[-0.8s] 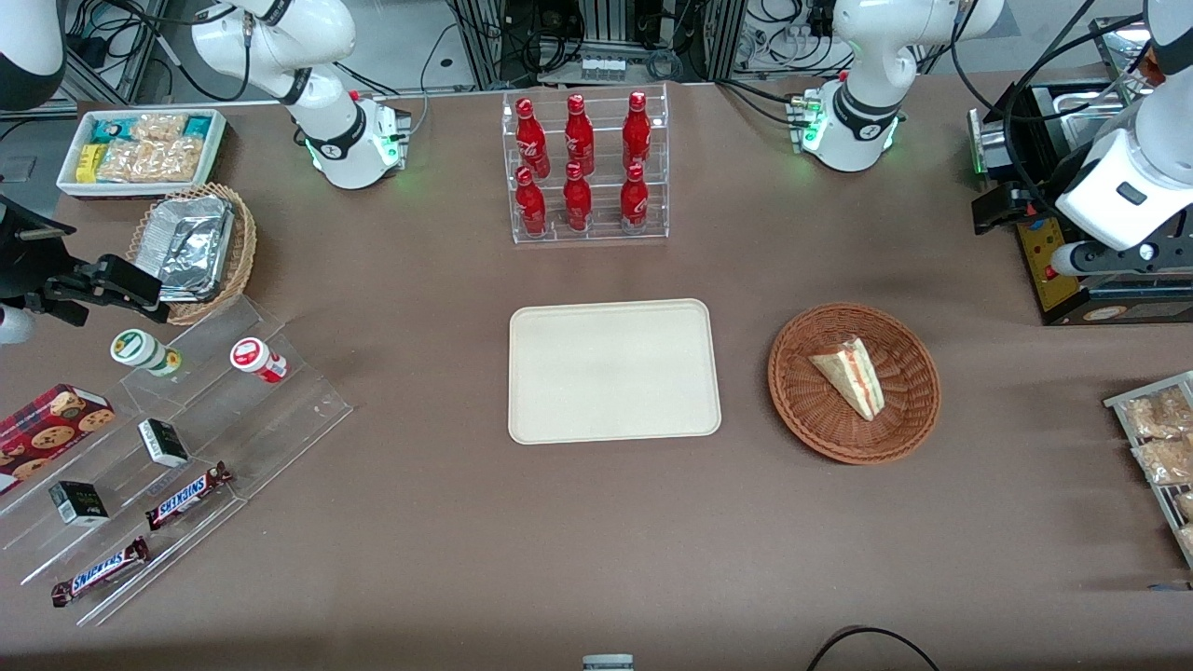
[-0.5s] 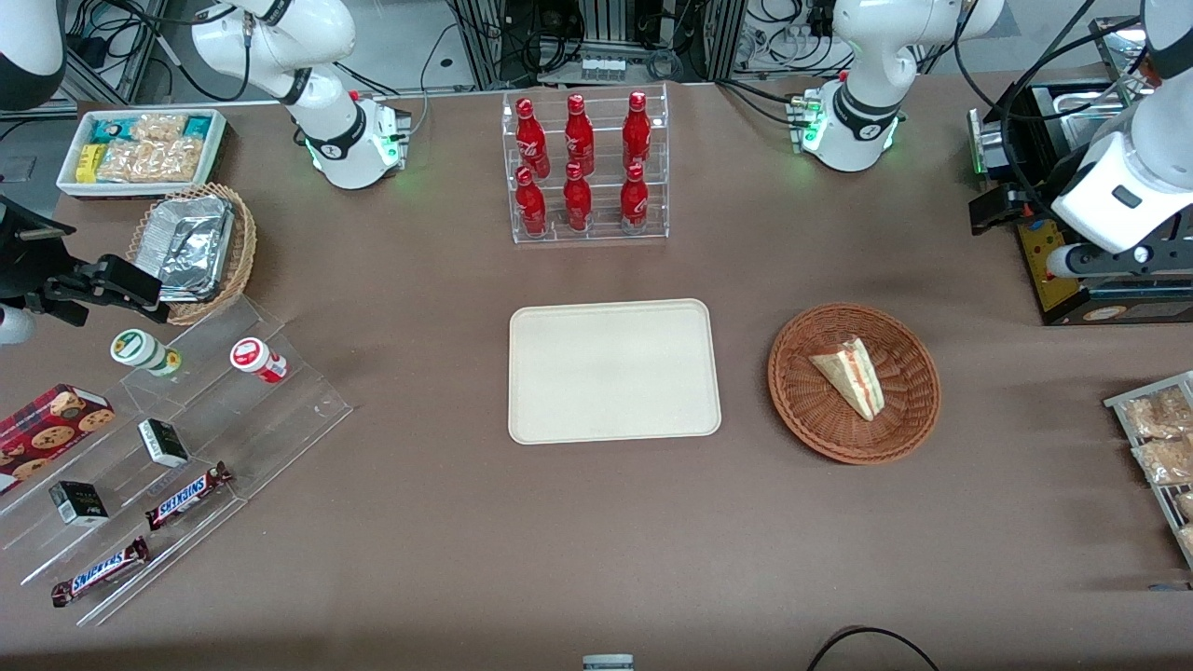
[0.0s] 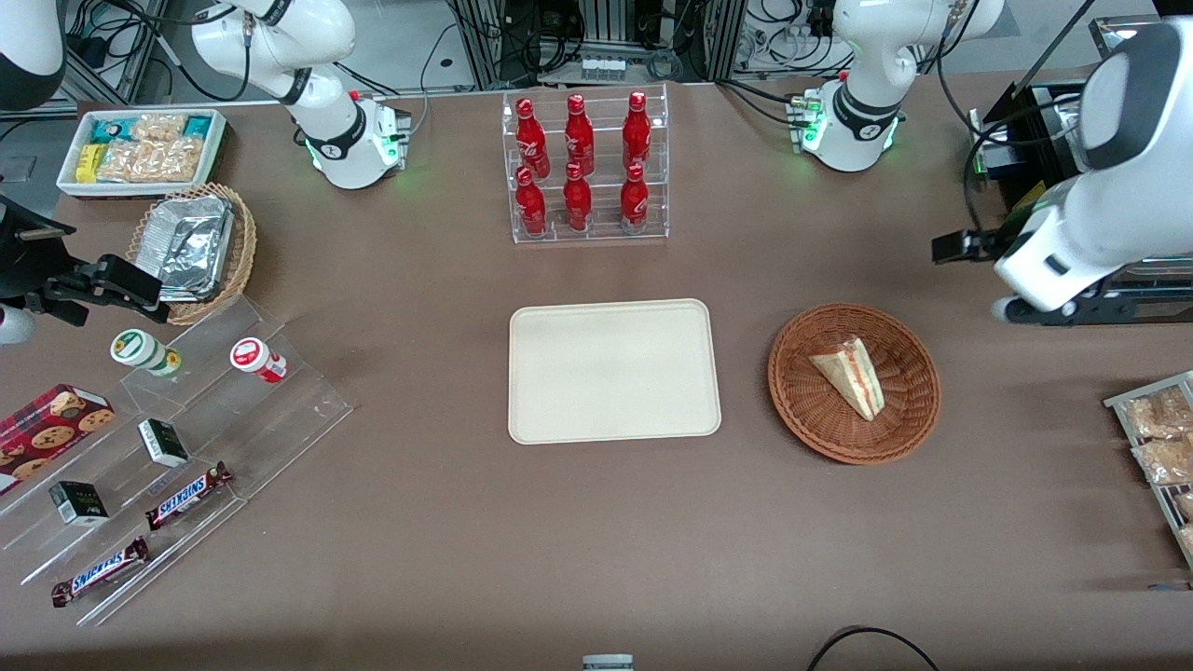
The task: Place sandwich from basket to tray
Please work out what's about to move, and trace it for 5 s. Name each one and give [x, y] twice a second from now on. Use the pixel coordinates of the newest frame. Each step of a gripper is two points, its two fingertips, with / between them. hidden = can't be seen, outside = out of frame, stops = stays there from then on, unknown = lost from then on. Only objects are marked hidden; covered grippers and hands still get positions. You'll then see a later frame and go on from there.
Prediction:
triangular sandwich: [852, 376] [852, 376] [852, 376] [852, 376] [852, 378] [852, 380] [854, 379] [830, 364] [746, 354] [679, 359] [630, 369]
gripper: [938, 258]/[1008, 255] [890, 307]/[950, 305] [847, 339]/[899, 326] [830, 360]/[874, 335] [829, 366]/[870, 340] [828, 373]/[864, 345] [840, 366]/[852, 356] [841, 342]/[848, 338] [740, 322]/[748, 319] [654, 330]/[662, 328] [620, 348]/[627, 345]

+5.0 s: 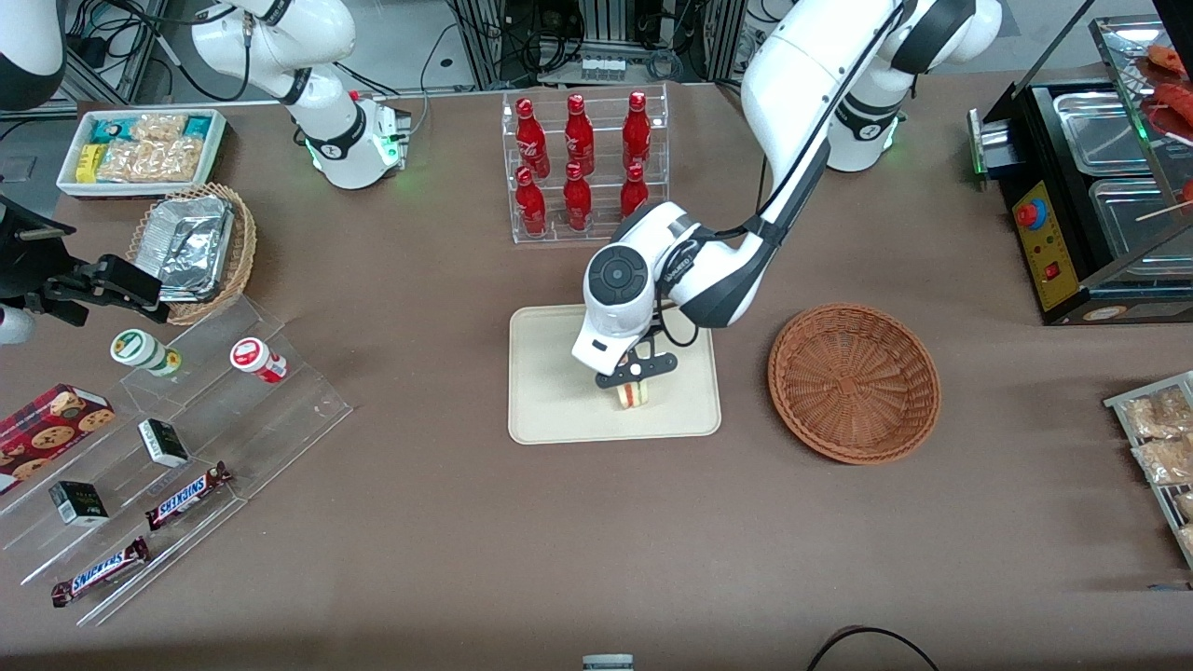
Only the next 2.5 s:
gripper: [620, 347]/[627, 345] [608, 353]/[619, 350] [585, 351]/[631, 340] [623, 341]/[676, 326] [701, 351]/[758, 339] [757, 325]/[817, 317]

